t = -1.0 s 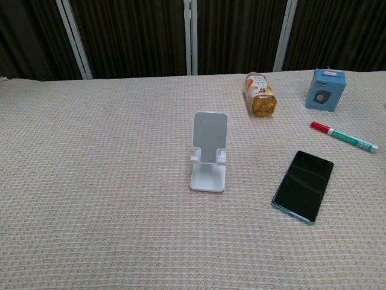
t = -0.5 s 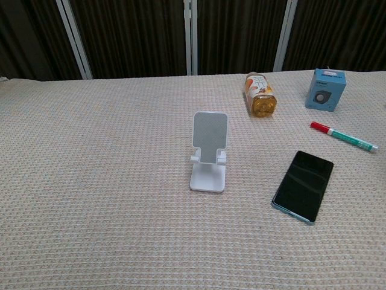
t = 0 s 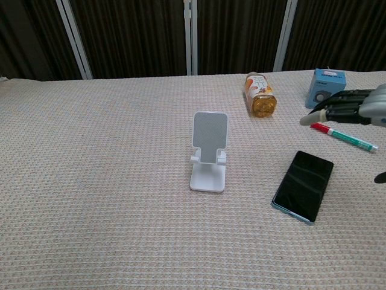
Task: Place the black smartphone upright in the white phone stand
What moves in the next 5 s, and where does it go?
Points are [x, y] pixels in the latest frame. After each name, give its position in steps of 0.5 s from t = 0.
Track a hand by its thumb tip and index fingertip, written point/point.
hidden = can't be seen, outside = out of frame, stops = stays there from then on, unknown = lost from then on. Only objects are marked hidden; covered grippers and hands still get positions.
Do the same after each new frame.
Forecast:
black smartphone: [303, 187] [303, 187] [303, 187] [309, 189] [304, 138] [263, 89] [225, 85] [211, 102] [210, 112] [212, 117] [214, 117]
silver five-fingered robot hand: [376, 179]/[301, 122] [343, 200]/[270, 168] [336, 199]/[268, 175] [330, 195]/[282, 182] [325, 144]/[275, 135] [282, 103]/[233, 97] [244, 105]/[196, 103] [232, 122]/[183, 122] [230, 131]/[182, 132] [233, 135]/[184, 134] [236, 134]/[184, 129]

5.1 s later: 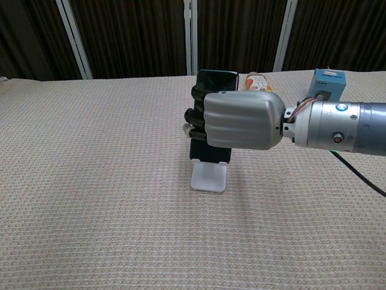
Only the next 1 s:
silver five-fingered robot hand: [236, 134]/[185, 128] [247, 124]/[178, 115] [359, 82]/[283, 28]

